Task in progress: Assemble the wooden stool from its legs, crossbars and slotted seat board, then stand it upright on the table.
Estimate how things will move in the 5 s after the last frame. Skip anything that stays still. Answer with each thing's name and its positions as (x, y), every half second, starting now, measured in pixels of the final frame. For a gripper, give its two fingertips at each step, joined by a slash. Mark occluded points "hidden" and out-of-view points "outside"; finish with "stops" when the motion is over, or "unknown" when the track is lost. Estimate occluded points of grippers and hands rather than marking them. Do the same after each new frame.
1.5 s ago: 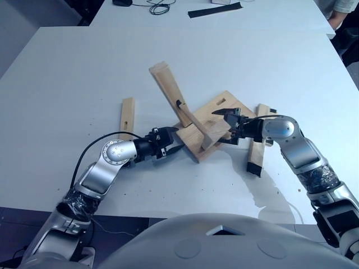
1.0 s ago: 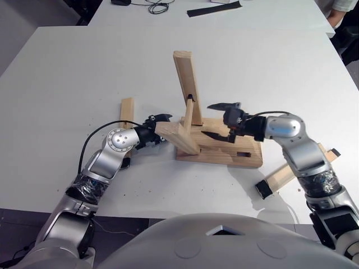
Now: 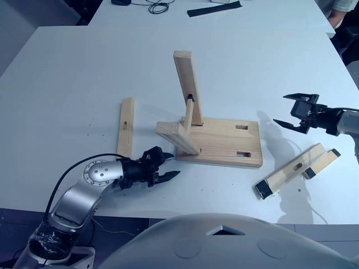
partly assembled wooden stool: (205, 124) (205, 120) (204, 115) (206, 110) (218, 106) (220, 105) (214, 109) (206, 114) (204, 114) (202, 115) (201, 115)
left gripper: (174, 156)/(181, 171) (169, 143)/(177, 156) (165, 130)/(174, 141) (163, 122)/(173, 132) (173, 132)/(181, 146) (179, 137)/(186, 151) (180, 134)/(187, 149) (179, 129)/(185, 144) (179, 129)/(185, 144) (178, 132)/(184, 147) (177, 134)/(182, 151)
right gripper: (283, 97)/(273, 119) (276, 94)/(266, 117) (269, 92)/(259, 114) (264, 88)/(254, 111) (271, 83)/(259, 103) (275, 82)/(263, 102) (263, 92)/(254, 113) (243, 108)/(236, 130) (237, 117)/(232, 140) (237, 126)/(233, 149) (237, 134)/(233, 159)

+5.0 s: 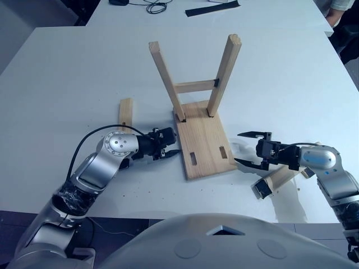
short wooden crossbar with black ends: (321, 164) (321, 164) (321, 164) (321, 164) (321, 164) (321, 164) (320, 164) (320, 164) (321, 165) (318, 164) (310, 158)
left gripper: (177, 134)/(182, 151) (159, 137)/(169, 150) (142, 139)/(155, 149) (128, 142)/(145, 149) (131, 145)/(148, 152) stops
right gripper: (237, 134)/(233, 159) (270, 138)/(268, 155) (303, 141)/(302, 151) (330, 144)/(329, 149) (331, 145)/(329, 149) (326, 155)/(325, 158) (312, 159)/(310, 161) (311, 157)/(309, 160) (310, 161)/(308, 165) (305, 160)/(303, 164) (304, 159)/(306, 165)

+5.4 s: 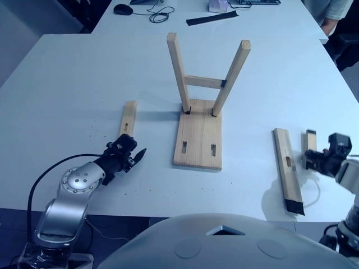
short wooden crossbar with black ends: (311, 150) (330, 22) (255, 45) (221, 77) (209, 90) (206, 94) (204, 100) (183, 88) (128, 91) (114, 102) (112, 115)
left gripper: (131, 140)/(146, 148) (132, 84)/(148, 96) (180, 52)/(189, 63) (208, 79)/(215, 92) (218, 82)/(224, 95) (222, 88)/(227, 100) (221, 93)/(224, 103) (198, 82)/(202, 92) (142, 86)/(146, 98) (127, 98)/(130, 110) (124, 111)/(125, 122)
right gripper: (306, 151)/(307, 160) (326, 21)/(328, 30) (263, 54)/(257, 64) (231, 82)/(226, 95) (220, 93)/(215, 106) (216, 96)/(213, 112) (215, 100)/(210, 116) (227, 110)/(222, 130) (253, 115)/(240, 135) (258, 117)/(242, 136) (257, 118)/(240, 137)

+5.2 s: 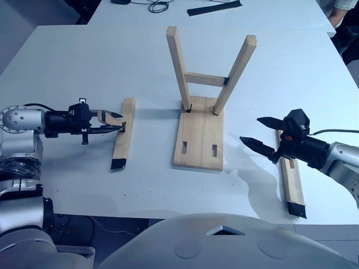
slotted wooden leg with black tip: (125, 133) (123, 136) (122, 139) (128, 152) (131, 146) (135, 142) stops
short wooden crossbar with black ends: (111, 120) (111, 123) (111, 126) (116, 133) (121, 131) (124, 127) (126, 126) (123, 126) (120, 126) stops
left gripper: (123, 117)/(123, 127) (123, 119)/(123, 130) (123, 122)/(123, 133) (129, 130)/(129, 140) (133, 127)/(134, 137) (137, 125)/(140, 136) (138, 122)/(146, 140) (136, 116)/(147, 136) (133, 104)/(144, 126) (123, 85)/(135, 106) (131, 85)/(139, 101)
right gripper: (257, 119)/(240, 137) (255, 120)/(238, 139) (254, 122)/(237, 141) (254, 121)/(238, 141) (252, 117)/(237, 138) stops

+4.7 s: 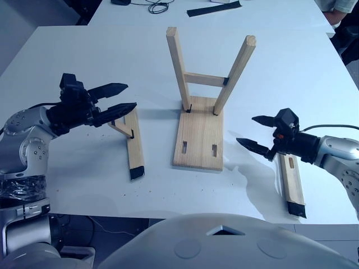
slotted wooden leg with black tip: (134, 142) (134, 142) (134, 141) (135, 140) (135, 138) (135, 138) (135, 138) (138, 138) (143, 138) (149, 137) (148, 137)
short wooden crossbar with black ends: (119, 126) (119, 126) (120, 125) (121, 124) (122, 123) (121, 123) (121, 123) (126, 123) (135, 123) (144, 122) (144, 122)
left gripper: (128, 86)/(137, 104) (134, 85)/(141, 99) (135, 86)/(142, 100) (137, 88)/(143, 101) (139, 90)/(145, 101) (158, 74)/(165, 90) (165, 110)/(173, 126) (154, 142)/(160, 156) (140, 143)/(145, 158) (126, 145)/(129, 161) (130, 142)/(138, 156)
right gripper: (251, 118)/(236, 138) (251, 118)/(235, 138) (250, 118)/(235, 139) (249, 118)/(234, 139) (248, 118)/(234, 139) (248, 118)/(233, 139) (250, 121)/(234, 141) (252, 124)/(235, 143) (253, 124)/(235, 143) stops

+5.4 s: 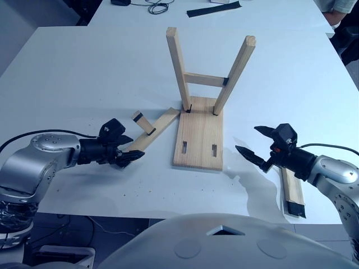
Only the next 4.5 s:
partly assembled wooden stool: (203, 108) (203, 108) (208, 110) (212, 111) stops
slotted wooden leg with black tip: (148, 137) (148, 137) (153, 139) (153, 134) (142, 76) (129, 6) (241, 52) (254, 68) (255, 71) (245, 78)
short wooden crossbar with black ends: (144, 123) (141, 121) (145, 123) (146, 116) hidden hidden (164, 18) (172, 47) (171, 51) (173, 62)
left gripper: (134, 140)/(145, 153) (135, 140)/(147, 152) (140, 142)/(150, 151) (140, 136)/(150, 144) (136, 77)/(150, 84) (130, 4)/(150, 11) (188, 84)/(199, 106) (195, 102)/(204, 124) stops
right gripper: (254, 127)/(235, 146) (254, 128)/(235, 147) (254, 127)/(236, 146) (255, 125)/(237, 144) (255, 104)/(240, 127) (256, 78)/(245, 105) (247, 50)/(259, 79) (232, 65)/(245, 90) (230, 68)/(236, 89) (227, 74)/(230, 94)

